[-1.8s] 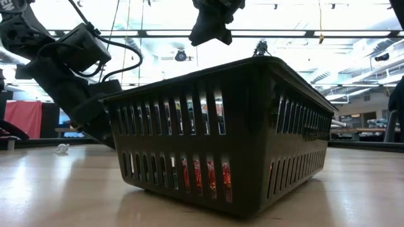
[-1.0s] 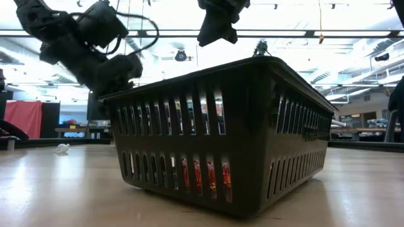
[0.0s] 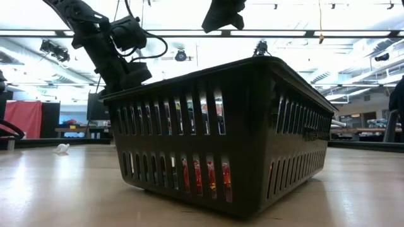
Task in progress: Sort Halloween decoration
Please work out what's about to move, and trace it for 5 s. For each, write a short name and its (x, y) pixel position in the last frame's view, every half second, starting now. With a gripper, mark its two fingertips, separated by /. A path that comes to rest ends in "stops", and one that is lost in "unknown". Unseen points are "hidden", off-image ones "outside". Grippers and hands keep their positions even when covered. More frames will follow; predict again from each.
small white ghost figurine: (62, 149) (62, 149) (62, 149) (63, 148) (68, 148) (76, 149) (83, 149) (86, 149) (85, 149) (85, 149) (89, 148)
robot's left gripper: (137, 117)/(143, 115) (114, 94)/(116, 89) (65, 131)/(64, 129) (60, 150)/(62, 150) (59, 152)/(60, 152) (64, 146)/(66, 145) (76, 141)/(77, 139) (90, 139)/(90, 137) (85, 153)/(85, 154) (86, 151)/(85, 151) (91, 147)/(91, 146)
robot's right gripper: (203, 28)/(205, 32) (204, 44)/(206, 47) (194, 33)/(196, 38) (193, 32)/(195, 37) (194, 33)/(196, 37) (195, 35)/(197, 39) (195, 33)/(197, 38) stops

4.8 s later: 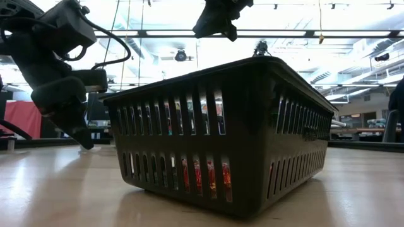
robot's left gripper: (88, 148)/(88, 148) (92, 146)/(93, 146) (106, 134)/(107, 133) (135, 112)/(137, 112) (142, 113)/(144, 112) (161, 115)/(160, 113) (162, 147)/(159, 148) (154, 149)/(150, 151) (158, 149)/(158, 149) (218, 101)/(218, 101) (174, 129)/(169, 129)
robot's right gripper: (194, 31)/(196, 36) (194, 31)/(196, 36) (194, 31)/(196, 36) (193, 29)/(195, 34) (195, 30)/(197, 35) (207, 26)/(208, 31) (205, 24)/(207, 28) (205, 23)/(207, 28) (210, 21)/(211, 25) (220, 12)/(221, 16) (221, 14)/(223, 18)

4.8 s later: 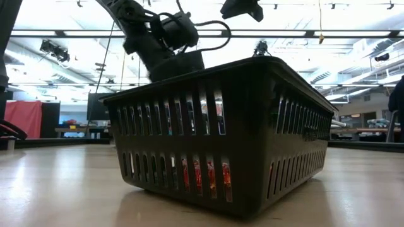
robot's left gripper: (197, 117)/(196, 117) (151, 141)/(136, 141) (144, 148)/(128, 151) (143, 149)/(137, 150) (149, 145)/(149, 146) (151, 138)/(150, 138) (146, 143)/(135, 145) (141, 145)/(131, 147) (132, 153)/(130, 153) (152, 141)/(152, 141) (209, 108)/(209, 108)
robot's right gripper: (221, 13)/(223, 18) (217, 12)/(219, 16) (206, 11)/(208, 16) (205, 10)/(207, 15) (205, 10)/(207, 15) (213, 10)/(215, 15) (213, 6)/(215, 11) (212, 5)/(214, 10) (212, 3)/(214, 9) (214, 3)/(217, 8) (221, 2)/(224, 7)

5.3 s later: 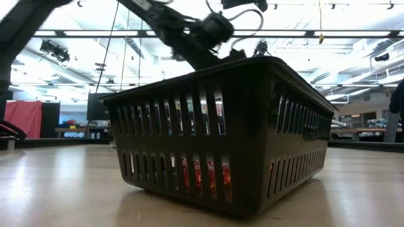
robot's left gripper: (243, 106)/(243, 106) (262, 119)/(263, 121) (249, 113)/(252, 115) (194, 106)/(195, 107) (133, 119)/(125, 120) (123, 136)/(108, 140) (126, 146)/(111, 150) (116, 149)/(106, 151) (123, 145)/(117, 146) (140, 135)/(135, 136) (148, 130)/(145, 130)
robot's right gripper: (222, 3)/(224, 8) outside/(228, 4) outside/(230, 4) outside outside outside outside outside outside outside outside

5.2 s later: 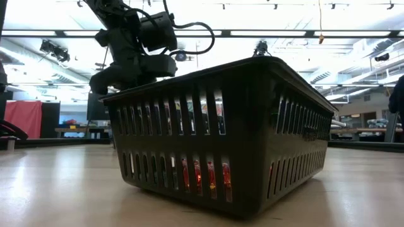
robot's left gripper: (152, 129)/(149, 129) (177, 128)/(174, 129) (186, 139)/(183, 141) (181, 151)/(178, 153) (180, 150)/(178, 151) (181, 132)/(180, 130) (178, 130)/(177, 128) (137, 116)/(137, 116) (138, 85)/(138, 85) (137, 74)/(137, 74) (137, 71)/(137, 70)
robot's right gripper: outside outside outside outside outside outside (244, 15)/(245, 20) (225, 60)/(226, 66) (181, 107)/(185, 115) (172, 148)/(178, 151) (177, 155)/(179, 156)

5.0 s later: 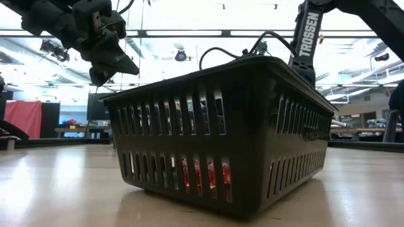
robot's left gripper: (137, 71)/(137, 70) (136, 72)/(136, 71) (138, 59)/(138, 59) (133, 4)/(133, 4) outside outside outside (103, 20)/(103, 20) (110, 47)/(110, 47) (110, 63)/(110, 62) (110, 64)/(110, 61)
robot's right gripper: (177, 155)/(179, 156) (178, 146)/(179, 146) (192, 43)/(189, 50) (231, 34)/(227, 48) (239, 130)/(238, 139) (227, 48)/(231, 81) (236, 3)/(238, 23) (280, 18)/(280, 29) (302, 38)/(301, 48) (304, 59)/(305, 68) (304, 60)/(305, 68)

